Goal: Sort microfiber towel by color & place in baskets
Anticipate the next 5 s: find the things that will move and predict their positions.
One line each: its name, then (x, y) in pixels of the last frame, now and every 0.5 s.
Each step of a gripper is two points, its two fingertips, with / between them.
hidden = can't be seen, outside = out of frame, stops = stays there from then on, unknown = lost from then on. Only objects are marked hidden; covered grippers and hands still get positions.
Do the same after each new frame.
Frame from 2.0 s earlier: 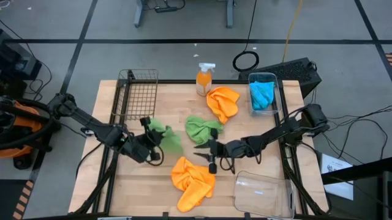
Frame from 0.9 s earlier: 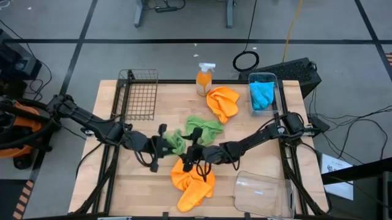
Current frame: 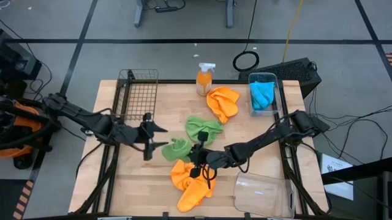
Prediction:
green microfiber towel: (178, 150) (179, 136) (182, 132) (184, 133) (172, 126) (146, 103) (134, 87) (139, 87) (142, 88) stops
robot's left gripper: (168, 132)/(168, 143) (173, 146)/(172, 159) (174, 133)/(178, 143) (180, 140)/(181, 141) (171, 138)/(171, 138) (135, 100)/(135, 101) (131, 91)/(131, 91) (137, 86)/(138, 87) (139, 87)/(142, 90) (137, 81)/(145, 87) (156, 101)/(160, 110)
robot's right gripper: (181, 148)/(181, 148) (181, 138)/(181, 137) (181, 135)/(181, 134) (181, 137)/(181, 136) (187, 148)/(189, 140) (191, 157)/(193, 148) (192, 157)/(194, 148) (195, 157)/(196, 149) (194, 153)/(196, 145) (197, 152)/(199, 145) (197, 152)/(199, 144)

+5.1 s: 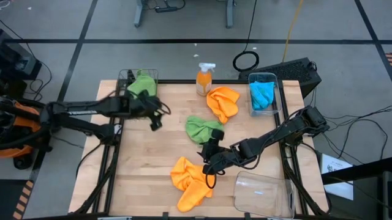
green microfiber towel: (203, 130) (204, 130) (206, 130) (207, 130) (204, 127) (188, 115) (163, 98) (147, 88) (143, 91) (142, 93) (142, 94)
robot's left gripper: (160, 104)/(164, 113) (189, 121)/(190, 131) (200, 129)/(201, 140) (202, 133)/(202, 139) (199, 132)/(200, 132) (180, 120)/(180, 121) (158, 103)/(158, 104) (138, 91)/(139, 92) (135, 93)/(135, 93) (134, 93)/(135, 94) (138, 95)/(138, 95)
robot's right gripper: (197, 151)/(199, 144) (206, 156)/(208, 149) (210, 158)/(211, 151) (212, 157)/(213, 150) (215, 157)/(217, 149) (215, 156)/(217, 149) (213, 154)/(215, 147) (212, 154)/(215, 147) (212, 152)/(215, 145) (208, 152)/(210, 145) (208, 152)/(210, 145)

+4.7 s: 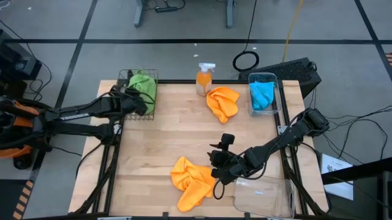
orange microfiber towel: (223, 103) (223, 103) (223, 103) (223, 103) (223, 103) (223, 103) (223, 103) (223, 103) (223, 102) (218, 110) (202, 129)
robot's left gripper: (135, 93)/(135, 94) (141, 97)/(142, 98) (139, 98)/(143, 100) (141, 99)/(146, 104) (158, 111)/(161, 118) (170, 125)/(172, 133) (173, 127)/(175, 135) (175, 128)/(176, 136) stops
robot's right gripper: (208, 152)/(210, 145) (208, 152)/(210, 145) (208, 152)/(210, 145) (208, 152)/(210, 145) (206, 138)/(210, 132) (211, 115)/(217, 108) (213, 107)/(223, 99) (212, 113)/(220, 104) (215, 111)/(220, 106) (217, 114)/(217, 114) (201, 137)/(201, 136)

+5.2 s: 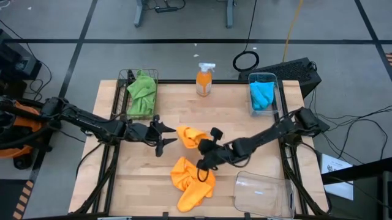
orange microfiber towel: (194, 137) (192, 139) (192, 145) (192, 150) (193, 156) (194, 158) (195, 159) (195, 158) (195, 156) (195, 156) (200, 156)
robot's left gripper: (176, 131)/(177, 139) (178, 140)/(177, 150) (176, 141)/(176, 151) (188, 148)/(188, 161) (198, 151)/(197, 167) (199, 158)/(198, 163) (197, 159)/(197, 161) (198, 153)/(198, 155) (198, 155)/(197, 157) (198, 155)/(197, 156) (198, 150)/(197, 157)
robot's right gripper: (197, 144)/(197, 144) (196, 148)/(196, 148) (192, 153)/(193, 152) (191, 158)/(192, 158) (191, 160)/(191, 159) (191, 160)/(191, 160) (203, 170)/(203, 162) (202, 171)/(206, 152) (194, 158)/(197, 139) (197, 157)/(197, 149) (203, 156)/(203, 155)

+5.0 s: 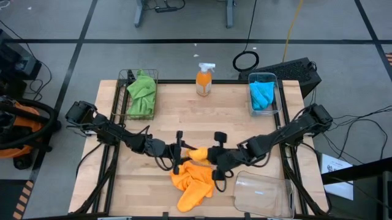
orange microfiber towel: (200, 156) (217, 168) (235, 180) (252, 193) (251, 192) (253, 194) stops
robot's left gripper: (198, 150)/(197, 157) (195, 152)/(193, 169) (192, 153)/(190, 169) (192, 153)/(190, 169) (192, 154)/(190, 169) (191, 155)/(190, 171) (191, 155)/(190, 170) (191, 155)/(190, 170) (192, 156)/(191, 171) (193, 160)/(193, 175) (189, 167)/(188, 184)
robot's right gripper: (203, 156)/(203, 155) (233, 169)/(233, 168) (254, 186)/(254, 185) (255, 192)/(255, 191) (252, 190)/(252, 188) (257, 200)/(260, 191) (259, 206)/(262, 198) (262, 215)/(264, 207) (256, 202)/(257, 201) (255, 199)/(255, 199) (257, 204)/(257, 204)

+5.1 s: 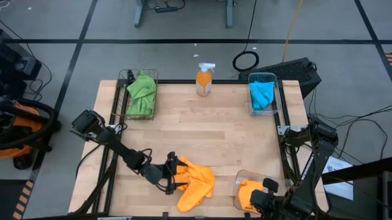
orange microfiber towel: (193, 183) (196, 182) (198, 180) (198, 178) (200, 177) (202, 178) (206, 176) (211, 173) (212, 172) (209, 172) (217, 178)
robot's left gripper: (188, 166)/(188, 184) (194, 167)/(194, 183) (194, 165)/(195, 180) (195, 169)/(195, 171) (197, 170)/(197, 171) (199, 172)/(199, 173) (202, 172)/(202, 173) (210, 164)/(210, 165) (211, 171)/(210, 172) (210, 177)/(210, 178) (211, 172)/(207, 185)
robot's right gripper: (254, 204)/(254, 204) (253, 200)/(253, 200) (255, 201)/(256, 198) (248, 206)/(251, 196) (250, 197)/(250, 196) (250, 200)/(250, 200) (250, 204)/(252, 198) (229, 201)/(232, 188) (213, 177)/(219, 160) (209, 176)/(211, 168) (222, 182)/(222, 181)

